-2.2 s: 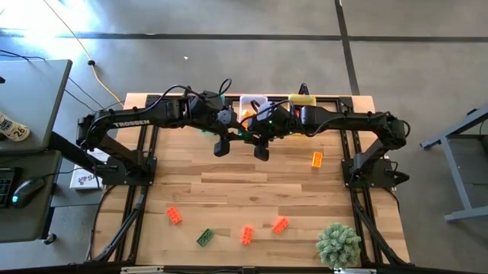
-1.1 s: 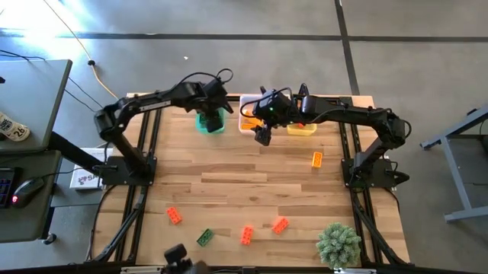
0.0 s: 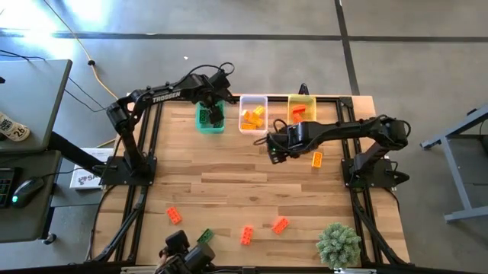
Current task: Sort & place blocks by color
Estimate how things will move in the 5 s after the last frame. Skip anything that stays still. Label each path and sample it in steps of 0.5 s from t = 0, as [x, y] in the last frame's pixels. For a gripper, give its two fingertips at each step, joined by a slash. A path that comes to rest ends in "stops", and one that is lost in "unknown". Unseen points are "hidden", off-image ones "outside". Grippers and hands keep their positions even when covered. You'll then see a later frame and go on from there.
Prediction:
yellow block: [317, 160] hidden hidden hidden hidden [266, 110] [264, 111] [260, 112] [257, 113] [257, 114] [255, 117]
robot's left gripper: [210, 101]/[214, 111] [220, 99]/[223, 110] [222, 102]/[225, 113] [222, 102]/[225, 113] [218, 105]/[222, 115] [211, 111]/[216, 121] [203, 121]/[208, 132] [188, 145]/[194, 155] [178, 166]/[184, 176] [171, 180]/[180, 188] [165, 189]/[178, 191]
robot's right gripper: [282, 155]/[295, 150] [300, 158]/[314, 156] [310, 158]/[323, 160] [309, 161]/[316, 163] [292, 155]/[297, 155] [269, 128]/[273, 127] [254, 113]/[257, 111] [253, 121]/[256, 118] [251, 123]/[257, 118] [247, 125]/[254, 121] [247, 129]/[252, 123]

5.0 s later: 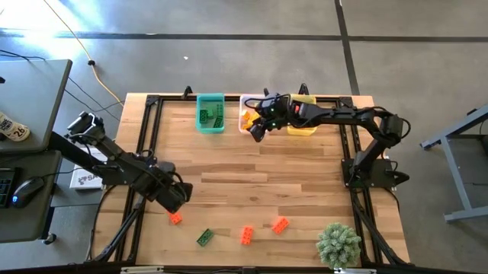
red-orange block: [174, 215] hidden hidden hidden hidden hidden hidden hidden hidden [212, 198] [222, 192]
robot's left gripper: [165, 189]/[178, 191] [163, 195]/[175, 197] [169, 212]/[181, 213] [166, 217]/[179, 217] [168, 217]/[181, 216] [167, 218]/[180, 217] [168, 219]/[180, 218] [173, 217]/[179, 218] [187, 207]/[192, 209] [207, 197]/[211, 201] [228, 186]/[229, 192]
robot's right gripper: [247, 129]/[252, 123] [247, 131]/[251, 124] [248, 133]/[251, 124] [248, 133]/[251, 124] [248, 133]/[251, 124] [243, 125]/[246, 116] [245, 127]/[248, 117] [245, 127]/[248, 117] [243, 132]/[246, 125] [239, 155]/[243, 150] [239, 176]/[243, 171]

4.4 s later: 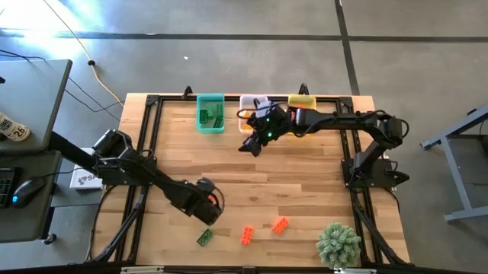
red-orange block: [210, 199] [220, 193] [229, 186] [236, 179] [234, 170] [236, 168] [237, 166] [238, 165] [256, 142] [274, 119] [289, 109]
robot's left gripper: [203, 200]/[206, 203] [224, 188]/[226, 193] [230, 182]/[230, 188] [231, 175]/[230, 181] [230, 166]/[229, 171] [237, 164]/[236, 169] [237, 160]/[236, 166] [238, 158]/[237, 166] [234, 147]/[234, 159] [225, 137]/[228, 148] [222, 125]/[227, 136]
robot's right gripper: [239, 150]/[243, 144] [239, 174]/[243, 169] [241, 179]/[246, 175] [244, 178]/[248, 174] [238, 170]/[242, 167] [237, 168]/[242, 165] [239, 167]/[241, 166] [239, 164]/[240, 164] [252, 152]/[254, 151] [276, 124]/[278, 122] [299, 108]/[301, 107]

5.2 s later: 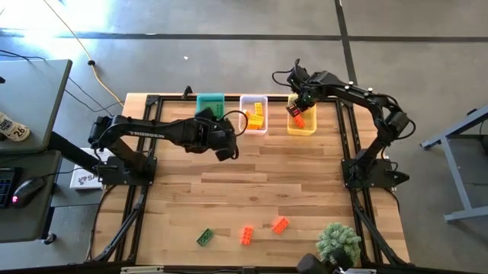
red-orange block: [294, 107] [300, 116] [307, 117] hidden [307, 117] stops
robot's left gripper: [221, 123]/[226, 133] [219, 120]/[225, 130] [219, 124]/[223, 134] [215, 134]/[219, 145] [216, 145]/[219, 156] [215, 153]/[219, 164] [212, 168]/[218, 177] [209, 177]/[216, 186] [207, 184]/[214, 192] stops
robot's right gripper: [301, 106]/[304, 104] [303, 118]/[308, 114] [292, 123]/[299, 117] [280, 148]/[285, 141] [283, 184]/[284, 175] [283, 209]/[281, 198] [288, 223]/[281, 213] [287, 226]/[280, 217] [287, 227]/[280, 219] [284, 230]/[277, 222] [283, 229]/[279, 224]

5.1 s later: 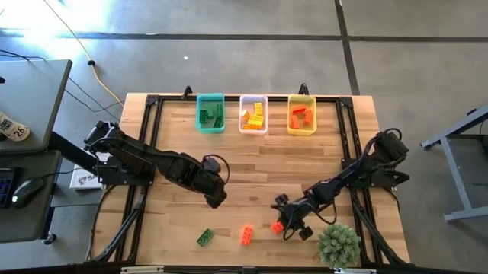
red-orange block: [280, 226] [274, 190] [283, 136] [297, 112] [300, 116] [300, 119] [303, 124] stops
robot's left gripper: [208, 182]/[216, 190] [213, 166]/[219, 175] [216, 152]/[222, 162] [222, 151]/[227, 162] [221, 159]/[226, 169] [215, 182]/[222, 191] [204, 212]/[212, 220] [203, 231]/[211, 239] [202, 233]/[210, 240] [205, 232]/[209, 236] [210, 203]/[213, 207]
robot's right gripper: [283, 228]/[279, 223] [271, 200]/[271, 194] [282, 133]/[286, 129] [295, 117]/[300, 115] [298, 121]/[302, 120] [293, 123]/[303, 118] [286, 110]/[294, 104] [285, 108]/[294, 101] [286, 110]/[295, 103] [285, 112]/[293, 105] [278, 124]/[284, 117]

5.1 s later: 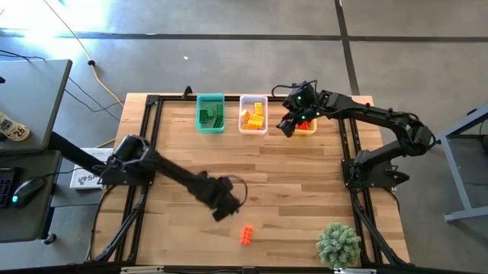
robot's left gripper: [211, 194]/[214, 198] [213, 145]/[216, 149] [211, 119]/[213, 123] [208, 113]/[212, 121] [209, 121]/[213, 128] [205, 134]/[211, 141] [205, 153]/[211, 160] [204, 159]/[211, 165] stops
robot's right gripper: [277, 126]/[282, 119] [272, 140]/[277, 133] [269, 148]/[276, 140] [262, 157]/[266, 149] [258, 175]/[259, 164] [254, 194]/[248, 181] [254, 210]/[244, 198] [254, 230]/[243, 220] [253, 238]/[241, 230] stops

